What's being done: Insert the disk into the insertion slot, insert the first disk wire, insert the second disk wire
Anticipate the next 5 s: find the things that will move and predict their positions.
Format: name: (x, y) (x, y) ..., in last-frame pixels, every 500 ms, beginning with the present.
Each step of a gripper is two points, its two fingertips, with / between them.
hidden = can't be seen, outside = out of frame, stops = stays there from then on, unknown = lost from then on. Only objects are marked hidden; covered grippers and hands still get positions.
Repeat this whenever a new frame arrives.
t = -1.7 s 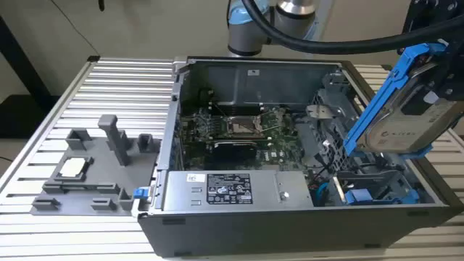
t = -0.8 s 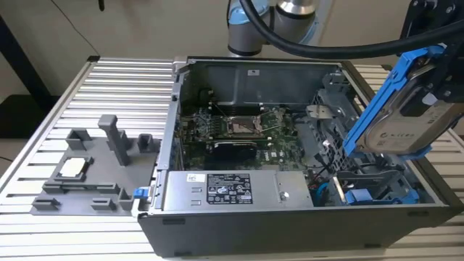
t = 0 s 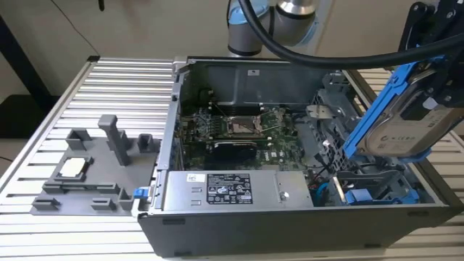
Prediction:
hard disk in blue caddy: (418, 114) (420, 116) (422, 119) (425, 121) (423, 126) (420, 132) (415, 137) (412, 140) (408, 144) (405, 147) (402, 149)
gripper: (399, 104)/(410, 117) (402, 106)/(413, 119) (405, 108)/(416, 121) (406, 112)/(418, 126) (405, 117)/(417, 130) (403, 122)/(414, 135) (399, 127)/(410, 141) (396, 132)/(407, 146) (394, 136)/(404, 149) (393, 138)/(403, 151) (390, 141)/(400, 155)

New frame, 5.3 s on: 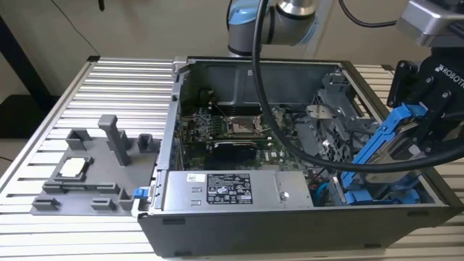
hard disk in blue caddy: (401, 151) (399, 152) (397, 153) (395, 154) (393, 155) (388, 158) (384, 162) (379, 168) (373, 175) (367, 183) (362, 190)
gripper: (389, 143)/(398, 156) (387, 143)/(396, 156) (386, 144)/(395, 157) (383, 144)/(392, 157) (380, 145)/(389, 158) (376, 148)/(385, 160) (373, 151)/(381, 163) (371, 153)/(379, 165) (371, 154)/(378, 167) (371, 154)/(378, 167) (368, 150)/(381, 170)

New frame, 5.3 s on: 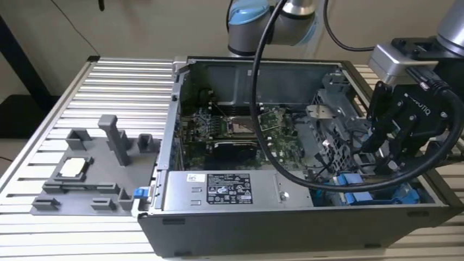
gripper: (369, 150)/(381, 170) (373, 146)/(386, 166) (378, 139)/(393, 159) (382, 139)/(397, 159) (389, 138)/(405, 158) (394, 137)/(410, 156) (392, 136)/(408, 154) (392, 134)/(408, 152) (392, 134)/(408, 152) (393, 135)/(407, 151) (397, 141)/(402, 145)

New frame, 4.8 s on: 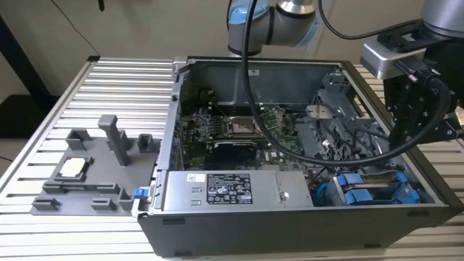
gripper: (395, 138)/(404, 148) (397, 141)/(401, 145) (397, 141)/(401, 146) (397, 142)/(401, 147) (395, 143)/(399, 148) (395, 144)/(399, 148) (397, 144)/(400, 149) (397, 146)/(401, 150) (395, 148)/(399, 152) (393, 149)/(397, 154) (392, 151)/(396, 155)

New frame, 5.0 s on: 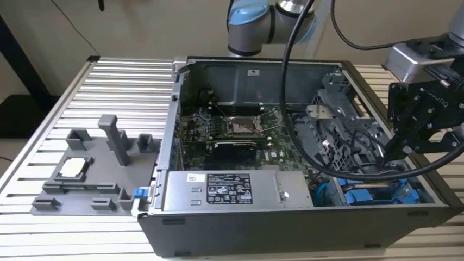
gripper: (392, 151)/(396, 155) (392, 151)/(395, 156) (394, 151)/(398, 156) (396, 151)/(400, 156) (397, 152)/(401, 156) (396, 153)/(400, 158) (397, 155)/(400, 160) (397, 158)/(400, 162) (396, 160)/(399, 165) stops

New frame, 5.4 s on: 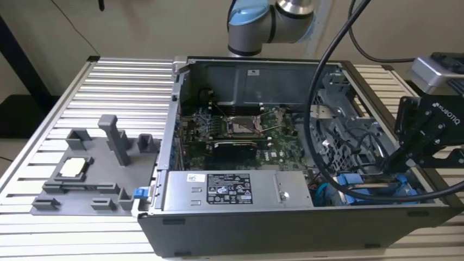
gripper: (394, 163)/(397, 168) (394, 163)/(397, 168) (392, 162)/(395, 167) (391, 164)/(394, 169) (390, 166)/(393, 170) (389, 167)/(392, 171) (389, 167)/(392, 172) stops

